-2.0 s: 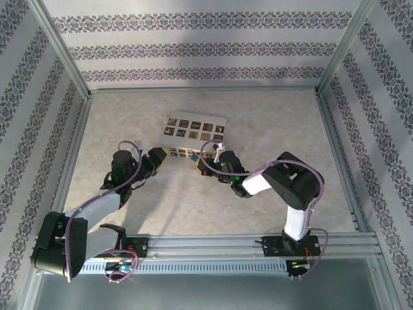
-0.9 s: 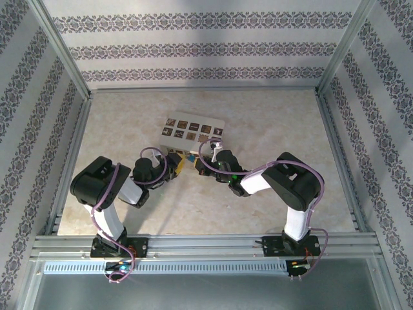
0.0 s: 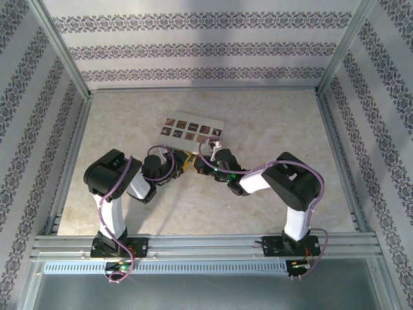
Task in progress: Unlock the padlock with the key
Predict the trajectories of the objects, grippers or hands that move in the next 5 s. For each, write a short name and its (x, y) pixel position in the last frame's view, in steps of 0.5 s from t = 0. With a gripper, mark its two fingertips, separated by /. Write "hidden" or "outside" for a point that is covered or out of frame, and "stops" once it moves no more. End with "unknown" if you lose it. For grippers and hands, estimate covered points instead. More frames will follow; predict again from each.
robot's right gripper: (194, 161)/(194, 161) (193, 160)/(196, 161) (204, 151)/(212, 150) (206, 170)/(212, 156) (198, 168)/(200, 156) (191, 166)/(193, 156) (193, 161)/(195, 155) (192, 159)/(193, 156) (192, 159)/(192, 159) stops

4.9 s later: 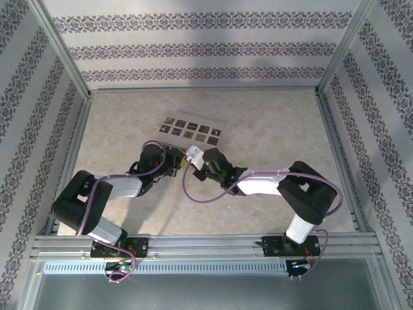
small silver key: hidden hidden hidden (193, 160) (194, 162) (192, 164) (186, 167) (185, 167) (186, 166) (190, 162) (192, 161)
robot's left gripper: (186, 156)/(186, 155) (186, 157)/(186, 157) (187, 159)/(189, 152) (172, 154)/(177, 145) (151, 150)/(161, 141) (144, 148)/(157, 139) (145, 132)/(162, 123) (156, 126)/(171, 118) (162, 140)/(171, 135) (167, 150)/(175, 145) (160, 136)/(170, 131)
robot's right gripper: (192, 159)/(192, 159) (192, 161)/(192, 161) (192, 158)/(193, 158) (194, 157)/(195, 157) (196, 159)/(197, 159) (197, 162)/(197, 162) (202, 158)/(209, 158) (198, 158)/(212, 162) (194, 155)/(207, 160) (205, 143)/(218, 147) (200, 153)/(212, 153)

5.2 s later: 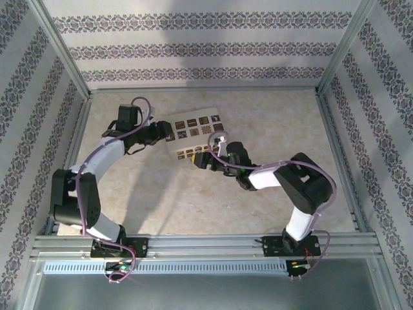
small blue padlock: hidden hidden hidden (194, 157) (193, 157) (192, 157) (195, 154) (198, 152) (203, 148) (212, 142) (221, 145)
small silver key: (192, 161) (192, 160) (192, 160) (191, 160) (190, 161) (190, 161) (193, 159) (196, 157) (201, 154) (210, 147) (220, 151)
robot's left gripper: (166, 135)/(173, 131) (177, 128)/(182, 125) (178, 130)/(183, 127) (178, 131)/(183, 128) (177, 130)/(182, 128) (177, 130)/(182, 128) (177, 131)/(182, 129) (178, 135)/(183, 133) (179, 137)/(184, 135) (178, 137)/(185, 134) (160, 128)/(174, 126)
robot's right gripper: (194, 156)/(204, 157) (192, 151)/(202, 153) (191, 151)/(201, 153) (191, 151)/(197, 152) (192, 151)/(196, 152) (194, 152)/(195, 152) (196, 152)/(197, 152) (200, 149)/(200, 150) (205, 144)/(205, 144) (216, 137)/(216, 137) (223, 138)/(223, 138)

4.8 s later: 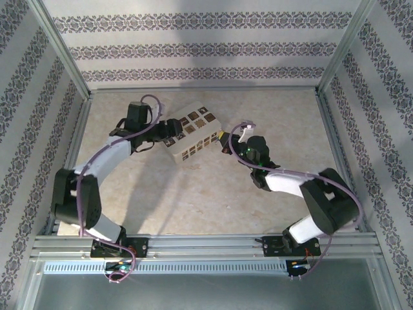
small blue padlock: (219, 139) (223, 154) (225, 185) (219, 192) (215, 196) stops
small silver key: (217, 145) (223, 160) (226, 192) (219, 199) (215, 203) stops
robot's left gripper: (172, 132)/(182, 128) (137, 139)/(158, 135) (115, 149)/(138, 141) (114, 149)/(137, 140) (114, 149)/(137, 140) (112, 148)/(135, 140) (100, 149)/(124, 139) (89, 145)/(115, 136) (95, 150)/(119, 144) (102, 154)/(125, 149) (103, 150)/(126, 146)
robot's right gripper: (221, 133)/(221, 133) (224, 148)/(224, 148) (224, 179)/(224, 179) (215, 193)/(216, 193) (210, 190)/(214, 191) (220, 172)/(228, 171) (259, 149)/(273, 151) (280, 147)/(303, 152) (279, 148)/(301, 153) (273, 142)/(294, 145) (269, 143)/(290, 143)

